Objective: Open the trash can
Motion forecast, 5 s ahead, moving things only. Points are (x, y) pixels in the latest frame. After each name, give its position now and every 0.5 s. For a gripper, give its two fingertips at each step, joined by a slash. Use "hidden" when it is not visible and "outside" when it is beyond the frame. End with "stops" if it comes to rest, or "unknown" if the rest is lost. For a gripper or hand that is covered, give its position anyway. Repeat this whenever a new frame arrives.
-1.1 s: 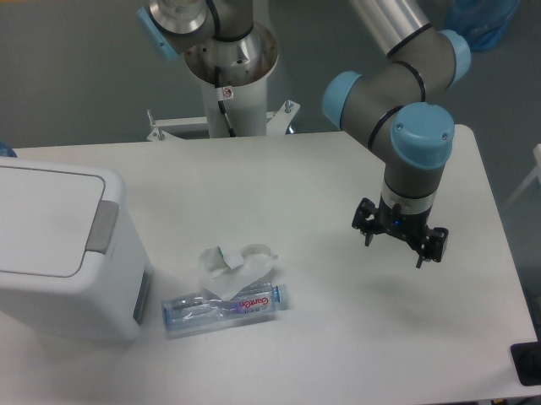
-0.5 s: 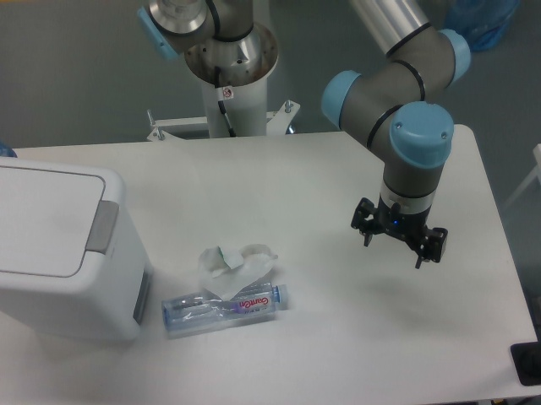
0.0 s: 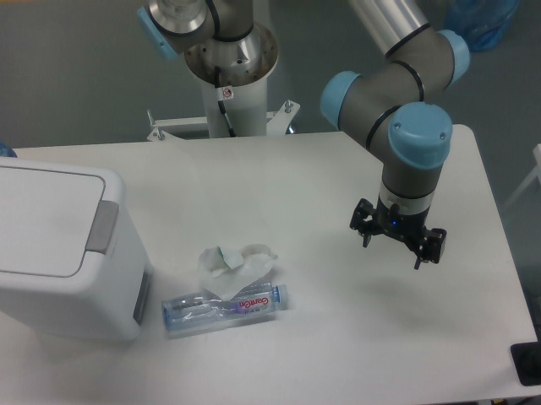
gripper: (419, 264)/(371, 245) (405, 270)/(353, 257) (358, 266)/(301, 259) (285, 261)/(221, 255) (199, 250)/(131, 238) (174, 247)/(108, 233) (174, 241)/(109, 227) (175, 245)/(112, 231) (175, 245)/(112, 232) (177, 246)/(113, 233) (258, 260)/(195, 253)

